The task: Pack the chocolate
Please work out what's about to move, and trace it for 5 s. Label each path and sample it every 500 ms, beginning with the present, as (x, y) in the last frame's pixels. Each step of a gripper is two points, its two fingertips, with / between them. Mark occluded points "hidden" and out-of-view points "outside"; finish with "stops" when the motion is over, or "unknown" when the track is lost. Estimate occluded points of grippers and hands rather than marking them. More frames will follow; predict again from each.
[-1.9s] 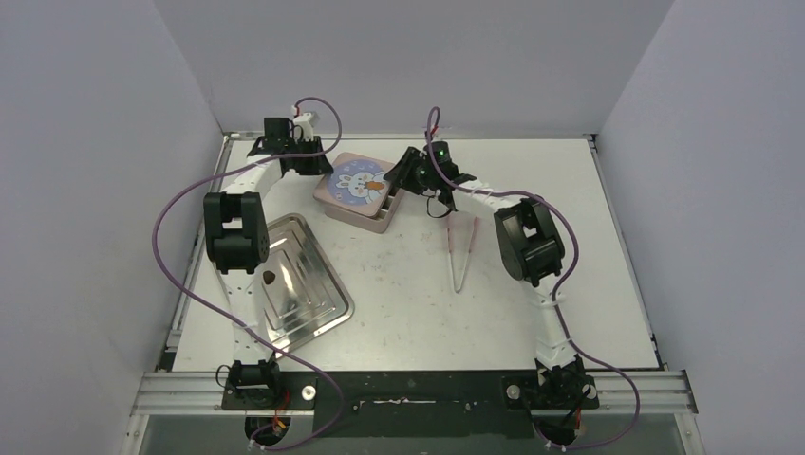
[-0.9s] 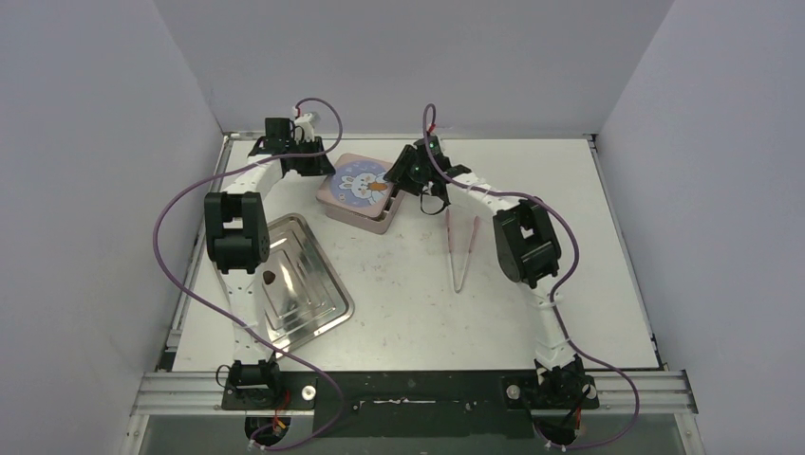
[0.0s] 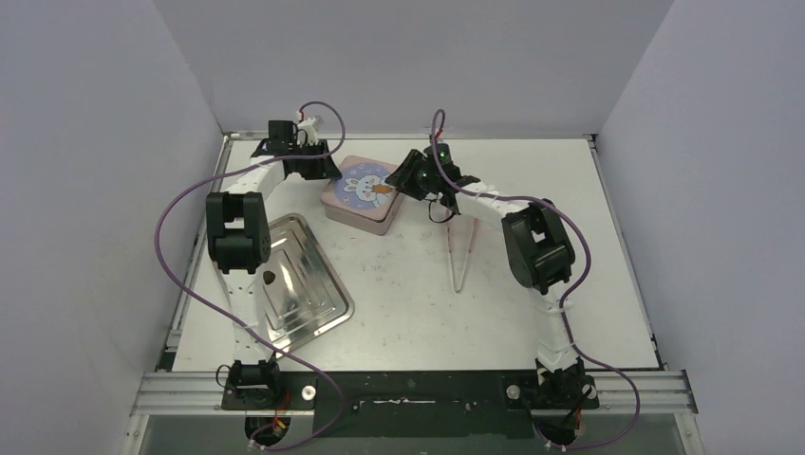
pink tin lid with bunny picture: (364, 187) (361, 184) (358, 182) (358, 184) (370, 189) (379, 192) (387, 195) (396, 197) (402, 198) stops
pink square tin base: (362, 200) (362, 200) (363, 200) (365, 200) (369, 201) (379, 205) (388, 208) (395, 210) (401, 211) stops
left gripper: (341, 173)/(337, 178) (335, 171)/(331, 176) (333, 172)/(329, 178) (334, 172)/(330, 179) (347, 176)/(344, 182) (351, 177)/(347, 184) (356, 183)/(352, 188) (364, 185)/(359, 190) (369, 187)/(364, 192) (372, 186)/(367, 191) (377, 187)/(372, 192)
right gripper: (386, 180)/(395, 192) (386, 182)/(394, 195) (382, 179)/(390, 192) (382, 183)/(390, 195) (393, 188)/(402, 199) (403, 186)/(411, 197) (412, 190)/(421, 201) (420, 189)/(429, 200) (426, 190)/(435, 200) (434, 190)/(443, 200) (435, 192)/(444, 201)

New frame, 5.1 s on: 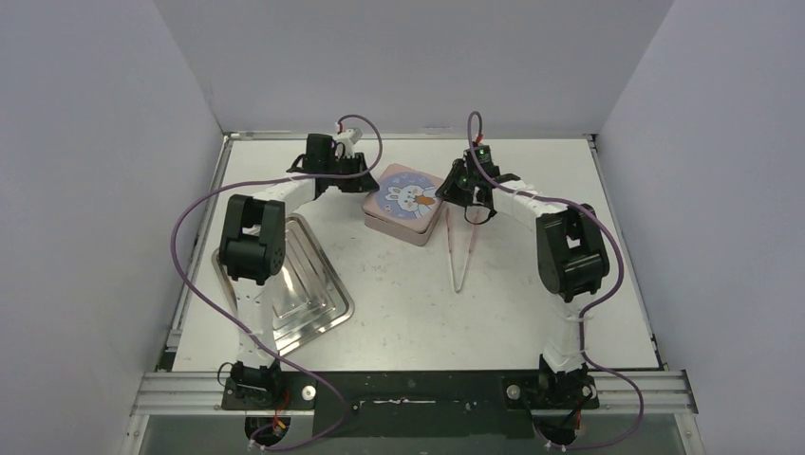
pink tin lid with bunny picture: (406, 197) (407, 198) (406, 199) (402, 200) (395, 204) stops
left gripper: (379, 187)/(374, 192) (379, 189)/(374, 194) (375, 192)/(370, 197) (368, 202)/(362, 208) (353, 208)/(347, 215) (364, 211)/(357, 219) (365, 211)/(357, 219) (378, 206)/(371, 213) (378, 203)/(372, 212) (381, 185)/(374, 194) (384, 180)/(376, 190)
right gripper: (435, 192)/(444, 201) (436, 193)/(445, 202) (435, 195)/(444, 203) (431, 197)/(440, 204) (426, 199)/(435, 205) (424, 201)/(433, 205) (420, 207)/(429, 211) (411, 212)/(421, 216) (407, 218)/(417, 220) (408, 199)/(418, 203) (417, 194)/(427, 198)

